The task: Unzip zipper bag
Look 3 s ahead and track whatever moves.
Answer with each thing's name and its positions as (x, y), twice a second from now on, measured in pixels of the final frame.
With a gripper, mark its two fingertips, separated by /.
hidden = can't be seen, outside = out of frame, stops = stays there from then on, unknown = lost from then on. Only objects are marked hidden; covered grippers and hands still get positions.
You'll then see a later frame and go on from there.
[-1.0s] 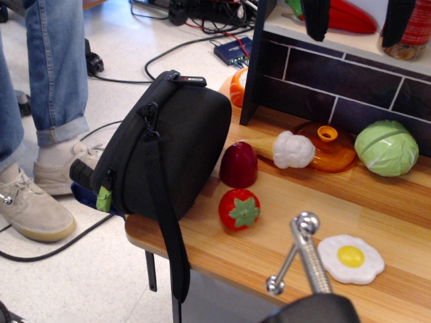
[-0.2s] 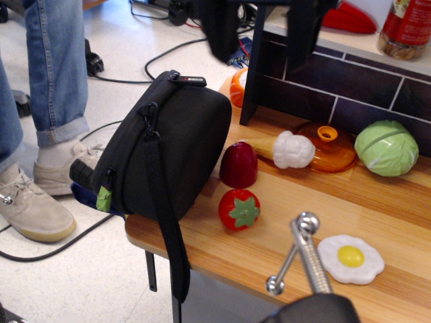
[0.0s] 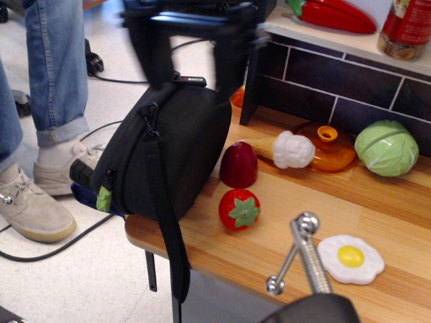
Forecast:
green zipper pull tab: (104, 197) (104, 197) (104, 197) (104, 197) hidden hidden (127, 144)
black robot gripper: (158, 87)/(224, 101) (71, 155)/(123, 177) (62, 198)/(112, 219) (73, 200)/(114, 220) (92, 212)/(106, 217) (104, 185)/(115, 189) (140, 94)/(152, 96)

